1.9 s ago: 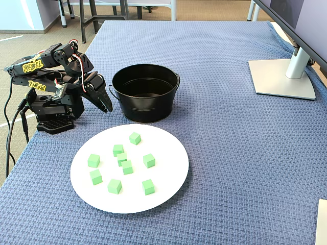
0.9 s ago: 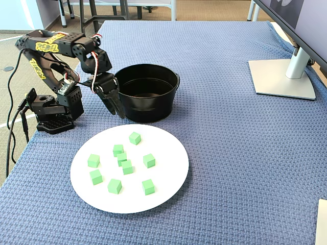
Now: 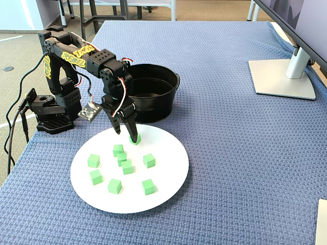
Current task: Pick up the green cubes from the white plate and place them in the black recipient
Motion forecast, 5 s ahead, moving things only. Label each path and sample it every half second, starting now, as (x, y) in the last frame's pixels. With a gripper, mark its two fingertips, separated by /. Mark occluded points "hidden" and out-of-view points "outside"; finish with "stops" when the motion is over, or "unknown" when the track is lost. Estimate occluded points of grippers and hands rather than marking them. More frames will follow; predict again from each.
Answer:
green cube: (135, 138) (135, 138) (135, 138) (134, 138) (133, 122) (134, 88) (147, 83) (151, 99) stops
gripper: (121, 135)/(130, 141) (125, 138)/(136, 143) (129, 135)/(139, 140) (133, 139)/(136, 140) (130, 130)/(132, 131) (136, 83)/(138, 83) (144, 77)/(155, 75) (144, 88)/(151, 85) (141, 145)/(152, 140) (142, 160)/(154, 153) (141, 165)/(152, 160)

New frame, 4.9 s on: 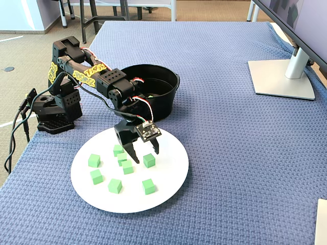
green cube: (149, 161) (147, 162) (145, 144) (144, 95) (141, 63) hidden hidden hidden hidden hidden hidden
gripper: (141, 165)/(152, 159) (143, 168)/(151, 164) (145, 166)/(147, 166) (142, 89)/(144, 88) (141, 75)/(142, 74) (141, 75)/(147, 71) (143, 141)/(151, 136) (138, 180)/(156, 170) (141, 193)/(163, 179) (139, 195)/(157, 186) (139, 199)/(151, 193)

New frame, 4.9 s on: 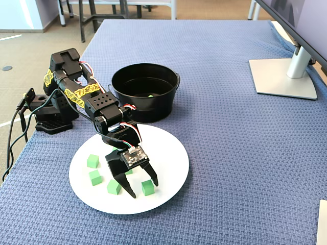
green cube: (148, 187) (144, 177) (148, 122) (145, 78) (140, 85) (139, 94) stops
gripper: (138, 199)/(152, 192) (139, 199)/(141, 198) (147, 126)/(149, 125) (146, 75)/(148, 74) (139, 75)/(154, 65) (143, 77)/(146, 75) (119, 117)/(121, 117) (98, 139)/(101, 140) (92, 153)/(100, 155) (90, 152)/(101, 153) (87, 154)/(99, 154)

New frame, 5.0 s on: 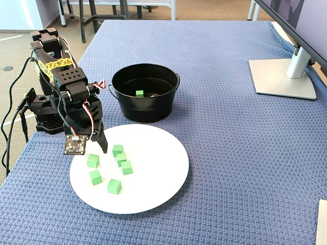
green cube: (93, 161) (93, 161) (90, 160) (96, 143) (119, 101) hidden hidden hidden hidden hidden hidden
gripper: (87, 154)/(99, 154) (86, 162)/(99, 162) (88, 165)/(90, 165) (90, 154)/(92, 154) (114, 107)/(116, 106) (133, 73)/(134, 73) (130, 78)/(148, 71) (110, 125)/(130, 119) (95, 148)/(115, 140) (81, 167)/(97, 157) (84, 177)/(101, 167)

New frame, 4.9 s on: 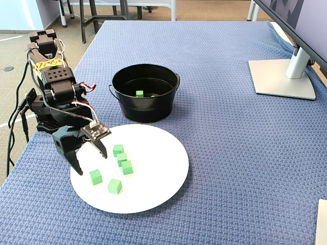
green cube: (96, 177) (96, 177) (96, 177) (95, 177) (95, 157) (114, 110) (135, 83) (142, 92) hidden hidden hidden
gripper: (84, 176)/(100, 166) (85, 182)/(103, 174) (88, 183)/(106, 176) (91, 187)/(101, 183) (90, 177)/(92, 176) (109, 120)/(111, 119) (137, 78)/(139, 77) (139, 80)/(157, 73) (125, 110)/(133, 109) (116, 162)/(127, 164) (109, 178)/(122, 181)

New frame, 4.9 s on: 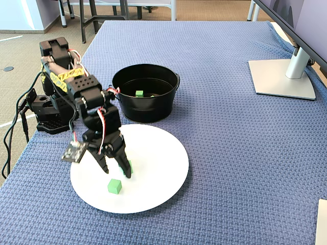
green cube: (114, 186) (114, 186) (112, 185) (111, 165) (120, 125) (134, 82) (135, 94) (135, 99) stops
gripper: (110, 175)/(123, 178) (109, 184)/(123, 187) (107, 188)/(118, 191) (105, 183)/(107, 184) (121, 113)/(123, 113) (132, 85)/(134, 85) (133, 77)/(149, 71) (131, 127)/(141, 123) (125, 168)/(141, 160) (121, 176)/(137, 168) (117, 175)/(136, 168)

